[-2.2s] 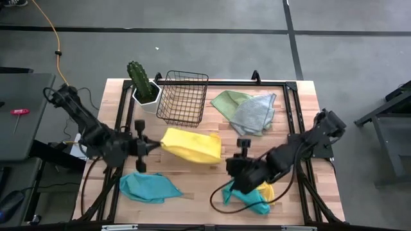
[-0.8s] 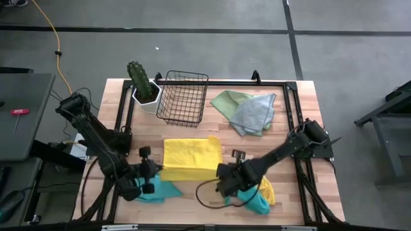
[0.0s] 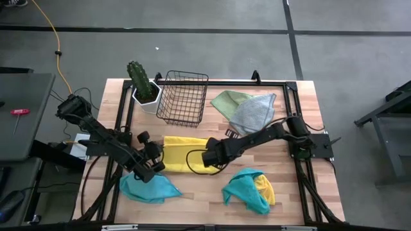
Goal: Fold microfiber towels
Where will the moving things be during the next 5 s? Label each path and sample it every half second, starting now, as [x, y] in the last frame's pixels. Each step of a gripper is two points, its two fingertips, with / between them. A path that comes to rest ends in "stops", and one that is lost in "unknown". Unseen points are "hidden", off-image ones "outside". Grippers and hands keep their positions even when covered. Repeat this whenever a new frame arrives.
robot's left gripper: [164, 146]/[164, 146] [164, 139]/[165, 140] [166, 141]/[167, 147] [166, 148]/[167, 154] [171, 147]/[171, 147] [172, 140]/[172, 140] [171, 129]/[171, 129] [173, 140]/[173, 140] [177, 153]/[177, 153] [179, 159]/[179, 159] [180, 159]/[180, 159]
robot's right gripper: [223, 145]/[223, 145] [222, 141]/[223, 140] [228, 140]/[230, 133] [229, 151]/[232, 145] [207, 162]/[208, 162] [209, 168]/[209, 168] [212, 172]/[212, 172] [212, 173]/[212, 173] [209, 150]/[209, 150] [210, 141]/[211, 137] [211, 141]/[213, 135]

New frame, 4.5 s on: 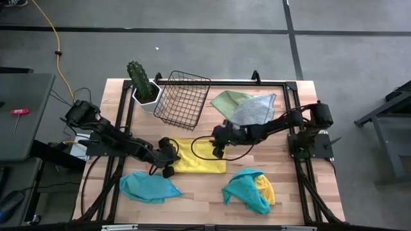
robot's left gripper: [179, 159]/[179, 159] [180, 159]/[180, 159] [180, 159]/[180, 159] [180, 159]/[180, 159] [179, 157]/[179, 157] [168, 137]/[169, 141] [167, 135]/[170, 141] [170, 139]/[170, 140] [168, 140]/[168, 140] [168, 137]/[168, 137] [169, 134]/[170, 135]
robot's right gripper: [210, 141]/[211, 137] [211, 141]/[213, 135] [212, 140]/[213, 135] [213, 139]/[213, 138] [212, 139]/[212, 139] [213, 139]/[213, 139] [213, 139]/[213, 139] [215, 138]/[215, 138] [220, 137]/[220, 137] stops

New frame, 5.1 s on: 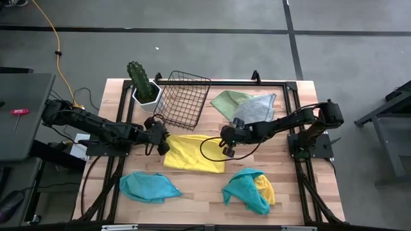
robot's left gripper: [169, 133]/[170, 135] [171, 131]/[173, 137] [173, 145]/[173, 150] [171, 150]/[171, 152] [168, 164]/[168, 164] [170, 155]/[170, 156] [160, 160]/[160, 161] [161, 157]/[161, 157] [163, 151]/[163, 152] [166, 148]/[166, 149] [170, 152]/[170, 152]
robot's right gripper: [223, 138]/[224, 137] [222, 143]/[224, 136] [218, 149]/[219, 146] [219, 141]/[219, 140] [222, 140]/[222, 140] [220, 140]/[220, 140] [221, 142]/[221, 142] [207, 144]/[207, 144] [213, 135]/[213, 135] [222, 137]/[222, 137] [222, 137]/[222, 137]

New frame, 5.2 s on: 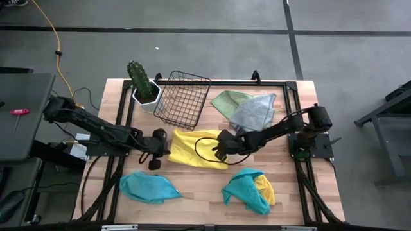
yellow microfiber towel: [198, 148] [198, 149] [199, 150] [200, 150] [200, 150] [200, 150] [200, 150] [201, 151] [200, 157] [199, 158] [199, 155]
robot's left gripper: [170, 154]/[170, 154] [171, 162]/[171, 162] [168, 165]/[168, 165] [171, 165]/[171, 165] [172, 166]/[171, 170] [172, 166]/[170, 173] [172, 165]/[171, 172] [171, 165]/[170, 172] [169, 173]/[169, 173] [170, 167]/[170, 167] [172, 148]/[172, 148]
robot's right gripper: [222, 141]/[222, 141] [221, 142]/[221, 142] [222, 142]/[222, 142] [219, 150]/[219, 150] [219, 167]/[219, 163] [220, 172]/[221, 162] [225, 171]/[224, 162] [227, 172]/[226, 164] [227, 175]/[227, 175] [224, 172]/[224, 172] [226, 158]/[226, 158]

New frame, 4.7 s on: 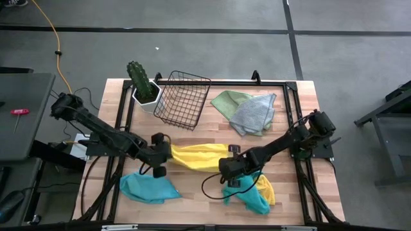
robot's left gripper: [172, 156]/[172, 156] [171, 146]/[171, 146] [170, 145]/[171, 146] [170, 138]/[171, 143] [173, 149]/[173, 156] [173, 144]/[174, 150] [169, 142]/[170, 148] [169, 138]/[170, 144] [174, 139]/[174, 145] [177, 145]/[177, 152] [174, 149]/[174, 155]
robot's right gripper: [225, 166]/[225, 166] [226, 152]/[226, 152] [225, 148]/[225, 148] [224, 144]/[227, 137] [226, 152]/[229, 144] [219, 157]/[221, 149] [219, 157]/[221, 149] [219, 157]/[221, 149] [219, 157]/[221, 149] [218, 154]/[220, 145] [217, 154]/[220, 145]

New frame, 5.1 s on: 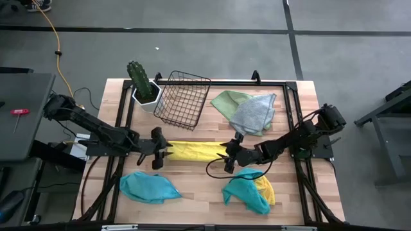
yellow microfiber towel: [197, 151] [197, 151] [197, 151] [197, 151] [199, 151] [205, 150] [211, 148] [216, 147] stops
robot's left gripper: [172, 147]/[173, 153] [158, 150]/[158, 150] [161, 151]/[161, 151] [162, 152]/[162, 152] [163, 152]/[163, 152] [164, 151]/[164, 151] [169, 151]/[169, 151] [176, 153]/[176, 153] [181, 152]/[181, 152] stops
robot's right gripper: [217, 154]/[220, 145] [217, 154]/[220, 145] [229, 156]/[235, 151] [221, 157]/[227, 155] [221, 156]/[226, 155] [224, 153]/[226, 153] [231, 150]/[231, 150] [246, 145]/[246, 145] [247, 145]/[247, 145] [245, 146]/[249, 144] [241, 148]/[249, 146]

